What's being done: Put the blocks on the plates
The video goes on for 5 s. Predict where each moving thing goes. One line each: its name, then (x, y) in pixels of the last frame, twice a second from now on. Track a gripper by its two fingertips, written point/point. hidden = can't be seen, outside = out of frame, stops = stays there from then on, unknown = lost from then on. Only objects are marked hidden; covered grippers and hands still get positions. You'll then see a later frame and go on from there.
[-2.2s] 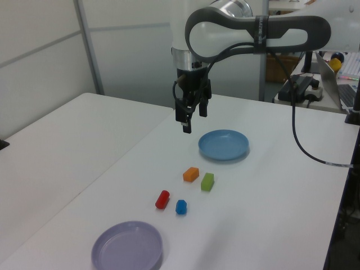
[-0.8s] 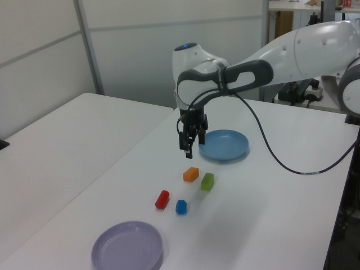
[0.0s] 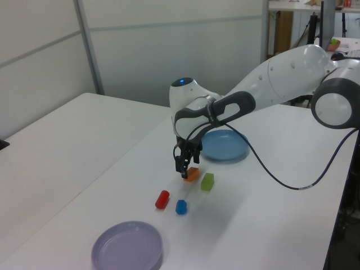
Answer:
orange block: (191, 174) (192, 173) (203, 159) (215, 146) (215, 148) stops
green block: (208, 182) (208, 182) (208, 182) (208, 182) (208, 182) (208, 182) (208, 182) (208, 182) (208, 181) (206, 180) (207, 167)
gripper: (197, 163)/(186, 177) (195, 170)/(188, 178) (203, 150)/(196, 157) (218, 142)/(211, 149) (219, 142)/(209, 151) (216, 138)/(202, 150) (211, 163)/(200, 178) (214, 175)/(206, 192) (215, 173)/(208, 189) (215, 175)/(210, 188) (210, 166)/(204, 178)

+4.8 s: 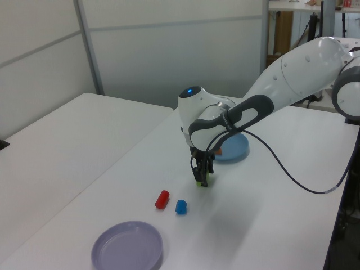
green block: (203, 178) (213, 148) (233, 145) (235, 149) (235, 149) (235, 149) (235, 149) (235, 149) (235, 149) hidden hidden
red cylinder block: (163, 200) (163, 200) (163, 200) (163, 200) (163, 200) (163, 200) (163, 200) (162, 198) (151, 205) (130, 228) (132, 238)
gripper: (211, 173)/(206, 185) (222, 145)/(215, 155) (242, 142)/(234, 152) (236, 139)/(225, 152) (203, 141)/(191, 153) (176, 173)/(166, 189) (172, 192)/(164, 210) (167, 193)/(159, 205) (157, 182)/(149, 194) (134, 218)/(124, 234) (135, 229)/(126, 247)

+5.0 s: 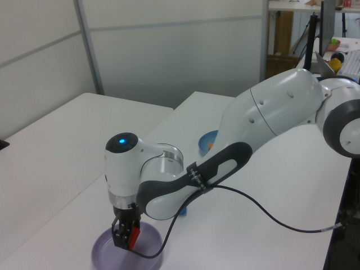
red cylinder block: (132, 238) (133, 247) stops
blue block: (181, 207) (181, 207) (181, 207) (181, 207) (179, 206) (160, 201) (140, 226) (126, 235) (119, 236) stops
gripper: (135, 229)/(126, 247) (141, 211)/(128, 235) (171, 186)/(164, 208) (187, 191)/(183, 209) (186, 201)/(184, 211) (168, 196)/(166, 205) (148, 222)/(145, 233) (138, 226)/(132, 238) (149, 199)/(136, 223) (184, 153)/(169, 174) (202, 133)/(184, 149)

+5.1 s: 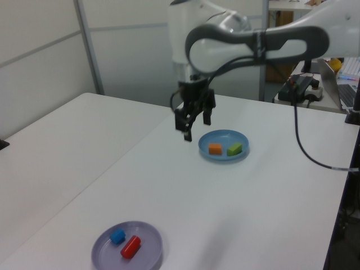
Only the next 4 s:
gripper: (206, 126)/(188, 142) (212, 109)/(194, 122) (215, 106)/(196, 118) (223, 94)/(204, 107) (223, 96)/(204, 109) (220, 94)/(206, 109) (219, 94)/(205, 109) (217, 100)/(203, 113) (215, 101)/(202, 115)

